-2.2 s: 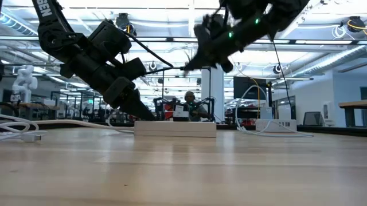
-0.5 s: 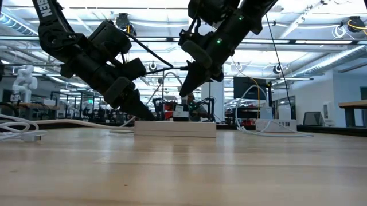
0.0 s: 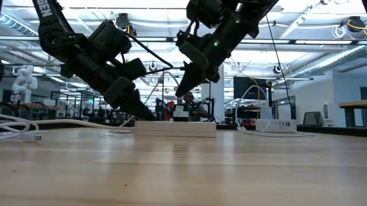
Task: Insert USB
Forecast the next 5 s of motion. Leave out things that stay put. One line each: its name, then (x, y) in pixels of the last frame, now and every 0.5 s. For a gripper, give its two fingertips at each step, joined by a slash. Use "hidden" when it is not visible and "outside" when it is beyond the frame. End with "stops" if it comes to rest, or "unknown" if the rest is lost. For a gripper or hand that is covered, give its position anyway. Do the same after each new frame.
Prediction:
beige power strip: (175, 129) (175, 129) (175, 129) (175, 129) (175, 129) (175, 129) (183, 129) (195, 129) (202, 129) stops
black USB charger: (181, 113) (181, 113) (181, 113) (181, 113) (181, 113) (181, 113) (189, 113) (200, 113) (207, 113) stops
white USB cable: (145, 103) (146, 103) (147, 103) (148, 103) (148, 103) (149, 103) (153, 102) (159, 102) stops
robot's left gripper: (150, 127)/(150, 127) (150, 127)/(150, 127) (150, 127)/(150, 127) (151, 127)/(151, 127) (151, 127)/(151, 127) (151, 126)/(151, 126) (155, 123)/(155, 123) (173, 132)/(173, 132) stops
robot's right gripper: (178, 97)/(178, 97) (183, 100)/(183, 100) (185, 101)/(185, 101) (186, 98)/(186, 98) (186, 92)/(186, 92) (186, 94)/(186, 94) (195, 91)/(195, 91) (205, 93)/(205, 93) (208, 94)/(208, 94) (211, 98)/(211, 98) (206, 98)/(206, 98)

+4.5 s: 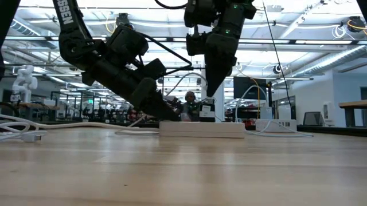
beige power strip: (202, 129) (202, 129) (202, 129) (202, 129) (202, 129) (202, 129) (201, 129) (180, 129) (156, 127) (125, 127) (111, 127)
black USB charger: (207, 113) (207, 113) (207, 113) (207, 113) (207, 113) (207, 113) (206, 113) (186, 113) (163, 111) (132, 111) (118, 112)
white USB cable: (162, 104) (161, 104) (160, 105) (160, 105) (160, 106) (160, 106) (159, 106) (147, 106) (133, 105) (122, 106) (118, 107)
robot's left gripper: (173, 132)/(173, 132) (173, 132)/(173, 132) (173, 132)/(173, 132) (173, 132)/(173, 132) (173, 132)/(173, 132) (173, 132)/(173, 132) (171, 134)/(171, 134) (160, 124)/(160, 124) (143, 110)/(143, 110) (136, 96)/(136, 96) (118, 72)/(118, 72)
robot's right gripper: (211, 98)/(211, 98) (206, 98)/(206, 98) (210, 99)/(210, 99) (208, 110)/(208, 110) (205, 110)/(206, 110) (203, 100)/(203, 101) (223, 75)/(222, 78) (238, 77)/(237, 80) (245, 42)/(245, 47) (212, 76)/(215, 81) (167, 93)/(167, 93)

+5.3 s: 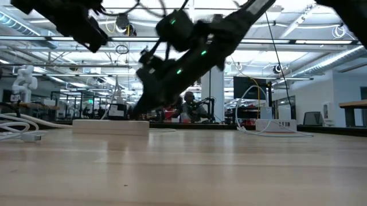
beige power strip: (111, 127) (115, 126) (119, 126) stops
black USB charger: (117, 112) (121, 113) (125, 113) stops
coiled white USB cable: (18, 130) (18, 130) (18, 130) (18, 130) (18, 130) (18, 130) (19, 129) (19, 129) (36, 129) (75, 131) (118, 132)
white power strip: hidden hidden hidden hidden hidden hidden hidden hidden hidden (25, 127) (50, 128)
robot's left gripper: (105, 46)/(105, 46) (83, 41)/(83, 41) (38, 25)/(38, 25) outside outside outside outside outside outside outside (46, 122)/(46, 122)
robot's right gripper: (134, 113)/(134, 113) (134, 123)/(134, 123) (147, 100)/(147, 100) (197, 85)/(197, 85) (247, 88)/(247, 88) (255, 86)/(255, 86) (253, 72)/(253, 72) (254, 71)/(254, 71) (255, 71)/(255, 71) (280, 45)/(280, 45) outside

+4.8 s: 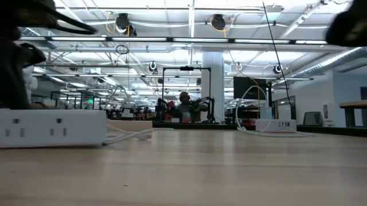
coiled white USB cable: (111, 132) (128, 132) stops
white power strip: (45, 128) (59, 129) (61, 129) (62, 129) (64, 128) (65, 128) stops
pink USB charger: hidden hidden (315, 134) (312, 133) (305, 132) (299, 130) (306, 131) (322, 134) (322, 134) (295, 133) (252, 130)
robot's left gripper: (22, 123)/(22, 123) (52, 123)/(52, 123) (54, 123)/(54, 123) (54, 122)/(54, 122) (58, 120)/(58, 120) stops
robot's right gripper: outside outside outside (305, 71)/(305, 72) (300, 109)/(297, 107) (275, 131)/(274, 129) (340, 119)/(339, 126) (307, 113)/(310, 128) (334, 83)/(314, 90) (336, 103)/(335, 103) (258, 69)/(258, 69)

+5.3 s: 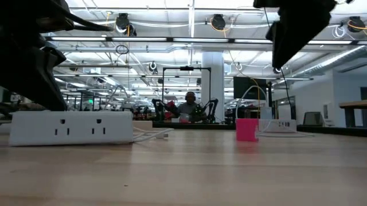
coiled white USB cable: (131, 132) (135, 132) (139, 132) (142, 132) (144, 132) (148, 132) (156, 132) (158, 132) stops
white power strip: (72, 128) (84, 128) (94, 128) (98, 128) (102, 128) (107, 128) (112, 128) (113, 128) (113, 129) (115, 129) (117, 129)
pink USB charger: (247, 129) (247, 129) (246, 129) (243, 130) (240, 130) (236, 130) (235, 130) (201, 101) (154, 54) (190, 77) (226, 100)
robot's left gripper: (63, 119)/(63, 119) (78, 120)/(78, 120) (84, 116)/(84, 116) (84, 115)/(84, 115) (83, 116)/(83, 116) (94, 119)/(94, 119) (99, 122)/(99, 122) (99, 120)/(99, 120) (104, 111)/(103, 111) (109, 110)/(109, 110) (107, 111)/(107, 111)
robot's right gripper: (276, 66)/(276, 66) (261, 89)/(261, 89) (250, 111)/(255, 115) (243, 119)/(253, 121) (257, 102)/(236, 91) (263, 117)/(231, 106) (247, 136)/(225, 128) (218, 116)/(207, 111) (138, 50)/(139, 55) (127, 89)/(131, 91) (188, 95)/(185, 95)

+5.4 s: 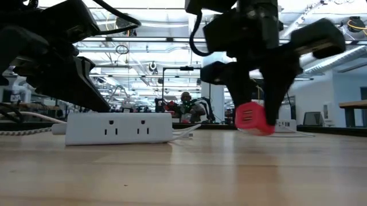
pink USB charger: (255, 118) (253, 126) (251, 134) (246, 133) (238, 133) (233, 132) (225, 130) (230, 130) (239, 130) stops
robot's right gripper: (263, 121)/(248, 122) (285, 127)/(266, 131) (278, 95)/(249, 105) (239, 117)/(238, 117) (225, 111)/(225, 111) (230, 120)/(230, 120) (216, 122)/(216, 122) (228, 87)/(228, 87) (239, 108)/(238, 107) (245, 133)/(244, 133) (258, 128)/(257, 129)

